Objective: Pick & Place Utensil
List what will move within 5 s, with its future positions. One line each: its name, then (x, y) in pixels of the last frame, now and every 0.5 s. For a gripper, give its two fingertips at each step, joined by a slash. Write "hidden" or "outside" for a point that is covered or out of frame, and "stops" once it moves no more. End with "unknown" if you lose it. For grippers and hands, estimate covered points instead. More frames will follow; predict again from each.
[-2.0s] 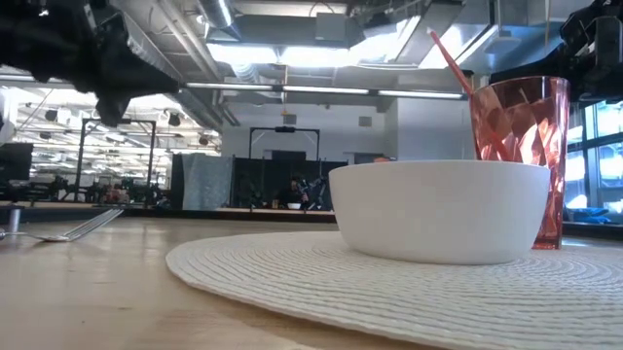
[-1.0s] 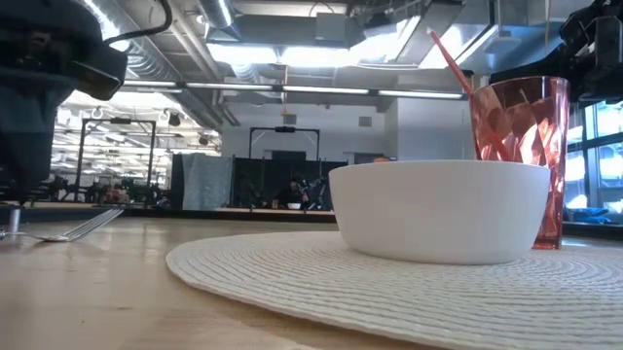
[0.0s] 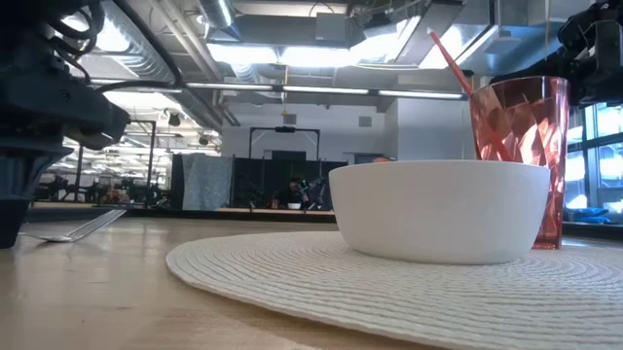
fork with pink handle: (11, 232) (93, 176) (272, 111) (353, 121) (355, 146) (365, 158) (381, 177) (396, 196) stops
robot's left gripper: outside (91, 206)/(93, 207) (292, 95)/(293, 95) (356, 146)/(355, 147) (362, 148)/(361, 150) (364, 151)/(359, 154) (306, 1)/outside outside outside (156, 81)/(156, 81) (159, 84)/(159, 83)
robot's right gripper: (493, 85)/(492, 87) (493, 85)/(492, 87) (493, 85)/(492, 87) (493, 89)/(492, 90) (493, 89)/(492, 90) (493, 89)/(492, 90) (494, 86)/(493, 88) (510, 49)/(510, 49) (515, 40)/(515, 40) stops

